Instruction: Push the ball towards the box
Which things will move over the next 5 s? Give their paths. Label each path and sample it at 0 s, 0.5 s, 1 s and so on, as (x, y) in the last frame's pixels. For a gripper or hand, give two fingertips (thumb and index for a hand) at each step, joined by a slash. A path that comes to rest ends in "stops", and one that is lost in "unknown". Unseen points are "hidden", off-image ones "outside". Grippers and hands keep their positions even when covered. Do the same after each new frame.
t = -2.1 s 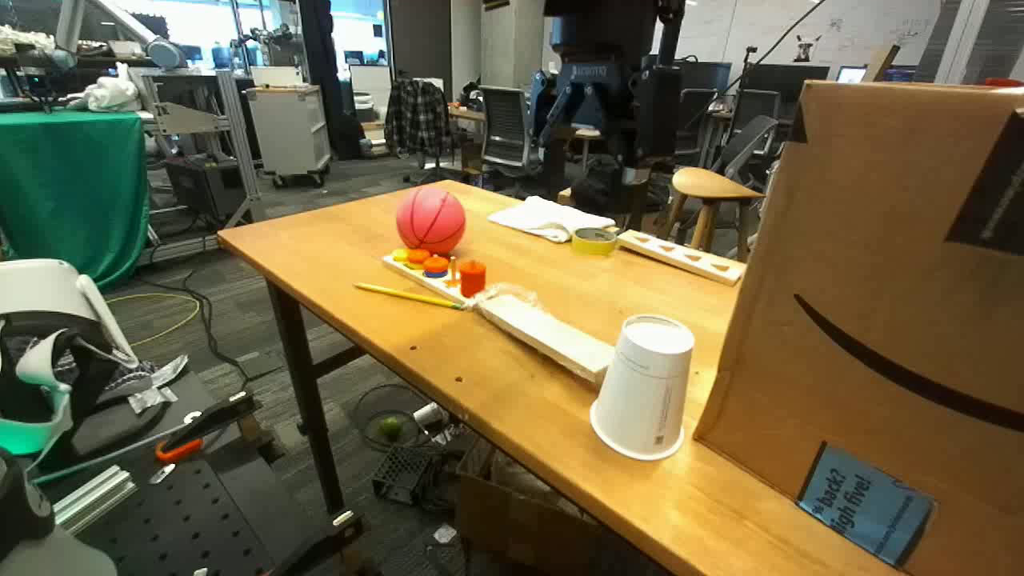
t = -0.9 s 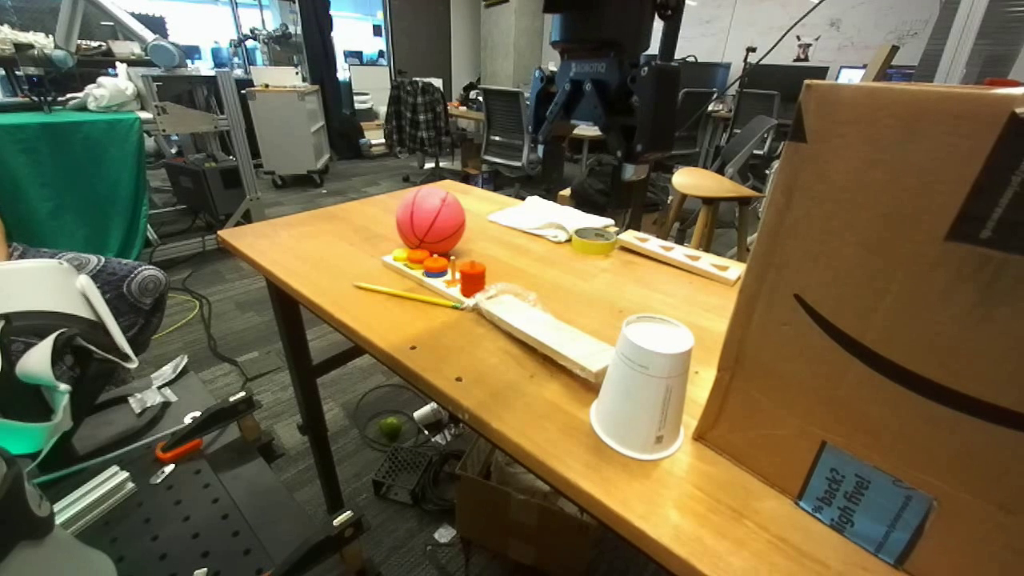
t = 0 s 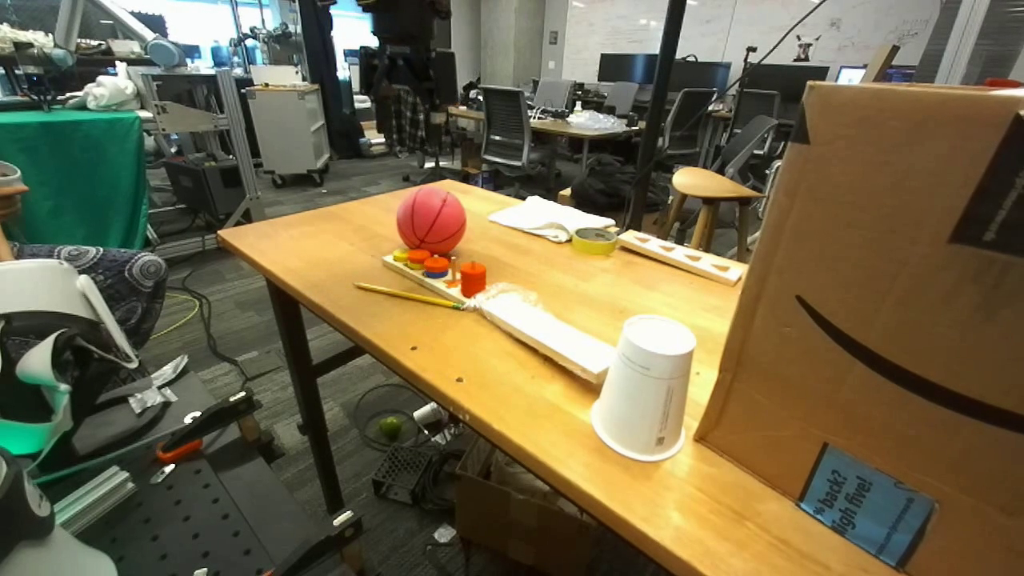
pink basketball: (430, 221) (430, 221) (430, 221) (430, 221) (430, 221) (430, 221) (430, 221) (467, 232) (529, 250) (597, 287) (670, 316)
human hand: (10, 179)/(27, 189) (35, 199)/(65, 208) (56, 213)/(85, 224) (77, 228)/(103, 239) (72, 238)/(95, 248) (63, 245)/(84, 254) stops
gripper: (434, 143)/(388, 135) (355, 135)/(305, 123) (355, 151)/(301, 140) (369, 168)/(320, 155) (381, 176)/(339, 160) (395, 187)/(355, 169) (389, 197)/(352, 174) (454, 210)/(417, 185) (612, 166)/(555, 159) (569, 125)/(510, 130) (495, 167)/(440, 169)

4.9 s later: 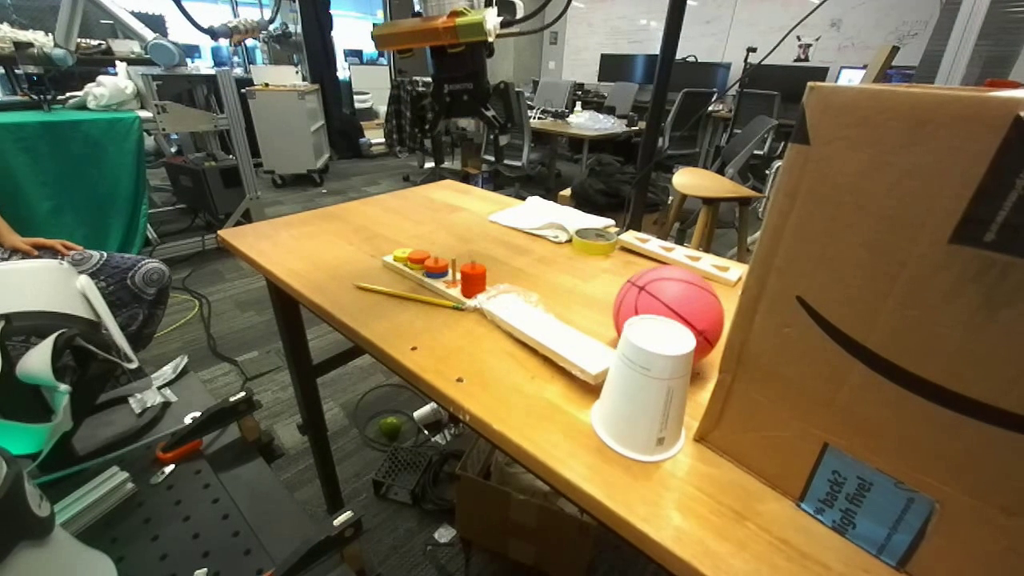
pink basketball: (669, 315) (679, 318) (626, 293) (560, 263) (539, 250) (582, 259) (637, 281) (650, 297) (604, 283) (585, 276) (661, 298)
gripper: (499, 163)/(443, 165) (488, 187)/(432, 188) (511, 212)/(455, 213) (518, 232)/(465, 224) (475, 222)/(429, 199) (464, 204)/(417, 182) (485, 212)/(437, 194) (495, 231)/(448, 214) (512, 248)/(464, 233) (541, 259)/(491, 247) (685, 179)/(618, 185)

